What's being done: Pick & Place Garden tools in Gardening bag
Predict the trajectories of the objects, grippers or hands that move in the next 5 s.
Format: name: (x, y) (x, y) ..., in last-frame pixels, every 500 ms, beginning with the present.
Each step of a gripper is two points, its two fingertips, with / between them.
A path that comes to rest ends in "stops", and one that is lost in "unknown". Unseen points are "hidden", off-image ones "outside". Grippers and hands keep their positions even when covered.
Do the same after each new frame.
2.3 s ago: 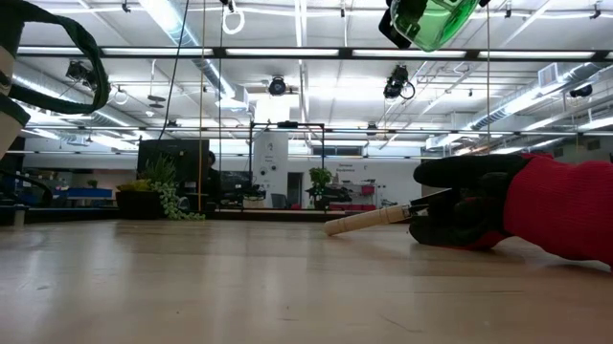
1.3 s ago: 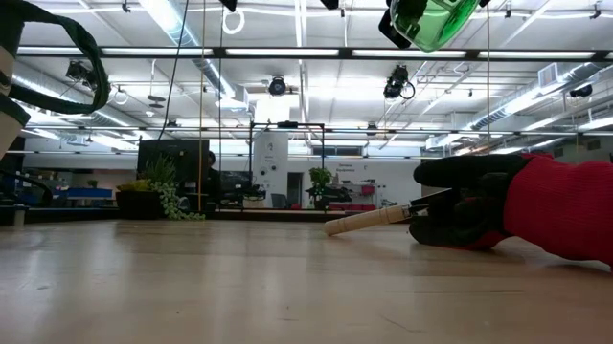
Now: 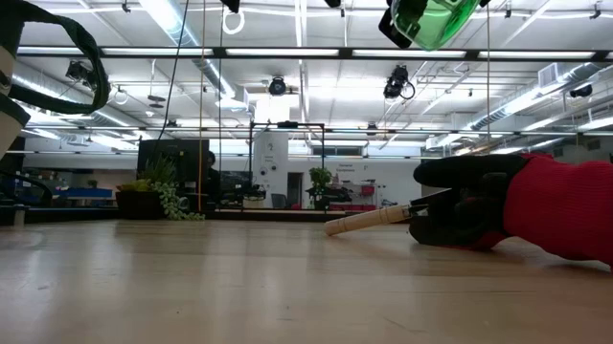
green translucent spray bottle: (434, 12) (437, 11) (434, 11) (433, 7) (403, 8) (340, 3) (286, 2) (232, 2) (193, 2) (153, 2) hidden
robot's right gripper: outside outside outside outside outside outside outside/(380, 3) outside outside outside outside

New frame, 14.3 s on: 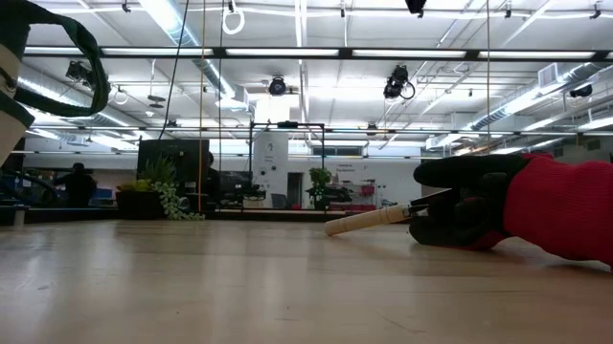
robot's right gripper: outside outside outside outside (374, 21)/(372, 48) (371, 77)/(369, 99) (385, 125)/(382, 141) (387, 168)/(385, 177) (386, 183)/(384, 190) (379, 183)/(379, 190) (402, 214)/(400, 217)

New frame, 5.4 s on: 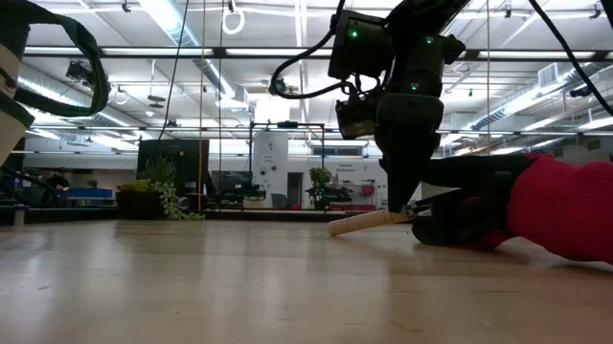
small trowel with wooden handle: (397, 212) (397, 213) (397, 213) (396, 212) (394, 211) (393, 202) (391, 159) (388, 116) (394, 64) (414, 16) (437, 1)
robot's right gripper: (392, 212)/(393, 216) (390, 225)/(391, 228) (390, 227)/(390, 229) (389, 227)/(390, 228) (389, 227)/(390, 228) (389, 223)/(389, 224) (376, 192)/(377, 194) (367, 134)/(368, 139) (373, 68)/(374, 75) (391, 14)/(390, 23) outside

